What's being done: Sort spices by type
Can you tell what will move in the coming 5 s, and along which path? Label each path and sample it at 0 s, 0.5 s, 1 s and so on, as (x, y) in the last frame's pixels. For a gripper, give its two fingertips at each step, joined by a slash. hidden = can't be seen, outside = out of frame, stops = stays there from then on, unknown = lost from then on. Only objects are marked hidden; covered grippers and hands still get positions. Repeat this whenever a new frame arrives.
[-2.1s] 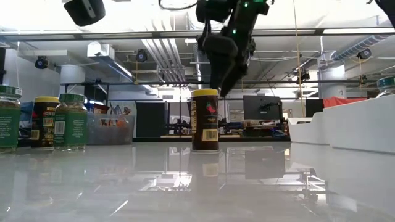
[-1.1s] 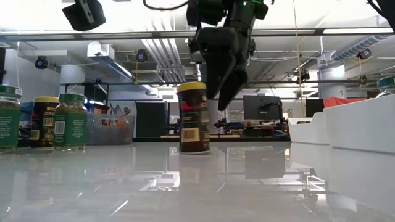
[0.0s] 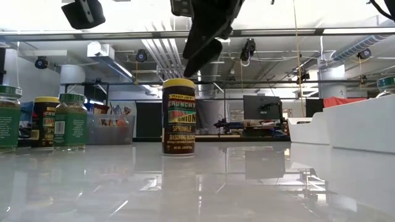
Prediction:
brown seasoning jar with yellow lid: (179, 117) (179, 117) (179, 117) (209, 100) (247, 79) (278, 74) (297, 92) (316, 110) (321, 118) (321, 121) (322, 122)
robot's right gripper: (189, 56)/(189, 73) (184, 83)/(184, 94) (180, 89)/(181, 99) (175, 77)/(176, 85) (223, 46)/(220, 52) (298, 58)/(292, 61) (330, 73)/(323, 73) (320, 91)/(316, 91) (315, 99)/(315, 101) (319, 105)/(318, 107) (319, 106)/(319, 108)

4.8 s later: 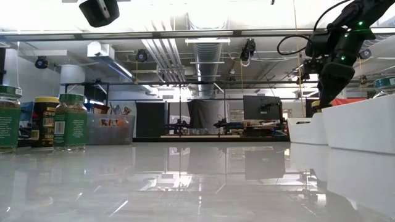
robot's right gripper: (320, 106)/(319, 108) (318, 104)/(318, 107) (306, 84)/(309, 88) (281, 36)/(280, 48) outside/(313, 13) outside outside outside stops

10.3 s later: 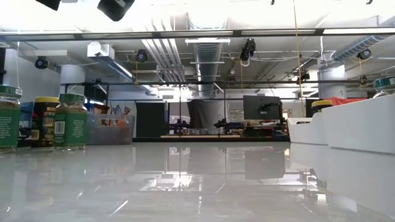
brown seasoning jar with yellow lid: hidden hidden (310, 42) (329, 67) (341, 88) (342, 101) (342, 109) (342, 118) (341, 121) stops
robot's right gripper: outside outside (308, 31)/(313, 35) (327, 59)/(323, 59) (344, 77)/(335, 78) (347, 93)/(337, 94) (347, 103)/(336, 103) (347, 110)/(336, 109) (348, 110)/(337, 109) (347, 110)/(336, 109) (346, 108)/(333, 106)

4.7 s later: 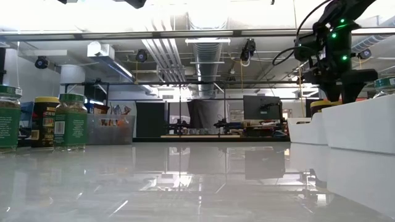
robot's left gripper: outside outside outside outside outside outside outside (92, 11)/(92, 11) (57, 58)/(57, 58) (44, 76)/(52, 74) (37, 93)/(55, 92)
robot's right gripper: (346, 109)/(334, 108) (346, 107)/(332, 105) (344, 106)/(331, 105) (343, 103)/(330, 102) (324, 84)/(315, 84) (291, 49)/(289, 53) (269, 35)/(269, 38) (238, 38)/(241, 40) (218, 22)/(222, 25) (218, 21)/(221, 22) (221, 22)/(224, 23)

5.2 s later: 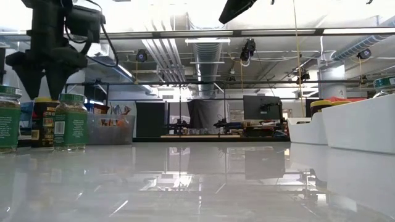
brown seasoning jar with yellow lid: (45, 123) (53, 117) (62, 110) (118, 98) (167, 92) (185, 106) (186, 115) (189, 118) (191, 120) stops
robot's left gripper: (35, 100)/(54, 100) (39, 108)/(57, 108) (56, 99)/(68, 97) (120, 72)/(127, 67) (164, 78)/(167, 73) (181, 94)/(182, 91) (182, 99)/(183, 97) (189, 98)/(190, 95) (191, 98)/(193, 93) (183, 62)/(184, 53) (155, 45)/(155, 32)
robot's right gripper: (221, 22)/(224, 23) (221, 22)/(224, 23) (223, 20)/(224, 21) (227, 11)/(228, 12) (244, 13)/(245, 13) (265, 18)/(266, 20) (264, 18)/(267, 20) (264, 17)/(267, 21) (264, 17)/(267, 21) (251, 15)/(253, 25) (211, 33)/(216, 43)

